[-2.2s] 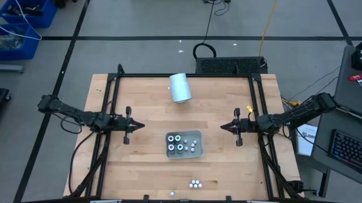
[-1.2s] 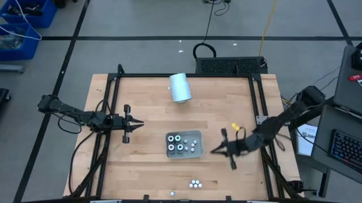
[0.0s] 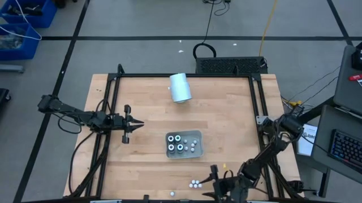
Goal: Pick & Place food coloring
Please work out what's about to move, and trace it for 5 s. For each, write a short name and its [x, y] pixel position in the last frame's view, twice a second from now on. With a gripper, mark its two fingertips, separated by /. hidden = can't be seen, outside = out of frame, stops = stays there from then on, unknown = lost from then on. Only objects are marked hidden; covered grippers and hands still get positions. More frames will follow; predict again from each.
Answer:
red food coloring bottle: [200, 186] [200, 186] [200, 186] [200, 186] [200, 186] [200, 186] [200, 186] [200, 186] [201, 185] [202, 184] [207, 179]
robot's right gripper: [201, 193]/[199, 183] [199, 189]/[198, 180] [201, 190]/[200, 181] [200, 189]/[200, 180] [199, 188]/[199, 180] [199, 188]/[199, 179] [198, 190]/[198, 181] [198, 188]/[198, 183] [199, 187]/[199, 183] [200, 187]/[200, 184] [205, 181]/[204, 178]

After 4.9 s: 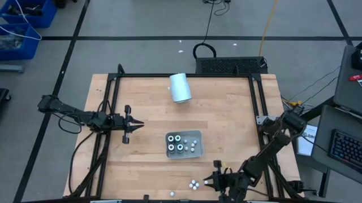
red food coloring bottle: [205, 182] [213, 167] [225, 144] [231, 140] [230, 131] [216, 134] [196, 137] [190, 139] [189, 139] [189, 139] [188, 142]
robot's right gripper: [204, 184]/[203, 181] [210, 169]/[210, 166] [222, 147]/[223, 144] [229, 142]/[229, 139] [228, 132]/[227, 130] [216, 134]/[216, 131] [190, 140]/[190, 137] [185, 138]/[186, 136] [187, 139]/[187, 137] stops

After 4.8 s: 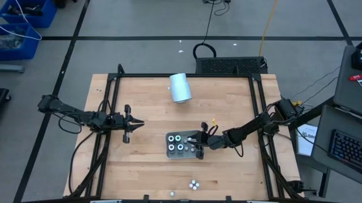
robot's left gripper: [145, 122]/[145, 124] [145, 122]/[145, 124] [145, 122]/[145, 124] [145, 122]/[145, 124] [145, 122]/[145, 124] [145, 122]/[145, 124] [146, 123]/[146, 125] [146, 124]/[146, 126] [148, 136]/[147, 138] [166, 171]/[165, 173] [174, 191]/[171, 197]
robot's right gripper: [187, 140]/[187, 137] [187, 141]/[187, 138] [190, 140]/[190, 138] [209, 134]/[209, 134] [224, 123]/[224, 123] [228, 130]/[228, 130] [230, 136]/[230, 136] stops

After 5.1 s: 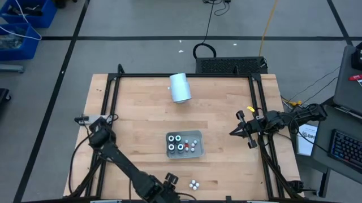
robot's left gripper: [173, 193]/[169, 201] [177, 192]/[173, 201] [176, 193]/[173, 201] [176, 193]/[173, 200] [176, 194]/[173, 199] [173, 196]/[173, 197] [178, 194]/[178, 194] [184, 185]/[184, 185] [181, 186]/[179, 190] [162, 168]/[162, 168] [149, 147]/[149, 147]
robot's right gripper: [228, 135]/[228, 135] [228, 135]/[228, 135] [228, 135]/[228, 135] [228, 135]/[228, 135] [228, 135]/[228, 135] [228, 135]/[228, 135] [228, 135]/[228, 135] [228, 135]/[228, 135] [228, 135]/[228, 135] [225, 141]/[225, 141] [205, 163]/[205, 163]

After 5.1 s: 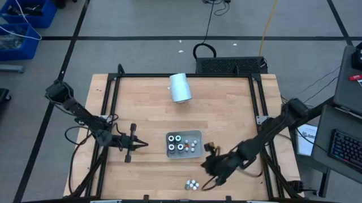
robot's right gripper: [202, 165]/[202, 165] [201, 188]/[198, 182] [198, 189]/[195, 182] [198, 191]/[196, 184] [198, 188]/[196, 181] [197, 187]/[195, 181] [198, 187]/[196, 183] [197, 188]/[196, 183] [197, 188]/[195, 184] [196, 187]/[196, 185] [203, 179]/[202, 178]

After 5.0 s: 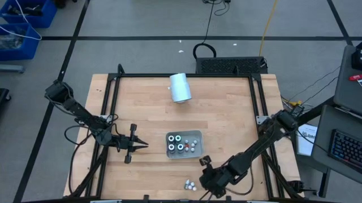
dark food coloring bottle: hidden hidden [229, 133] hidden hidden hidden hidden hidden hidden [191, 148] [191, 148]
robot's right gripper: [203, 179]/[202, 178] [219, 159]/[218, 156] [231, 137]/[230, 135] [228, 132]/[228, 130] [208, 146]/[207, 144] [193, 142]/[193, 140] [195, 146]/[195, 144] stops

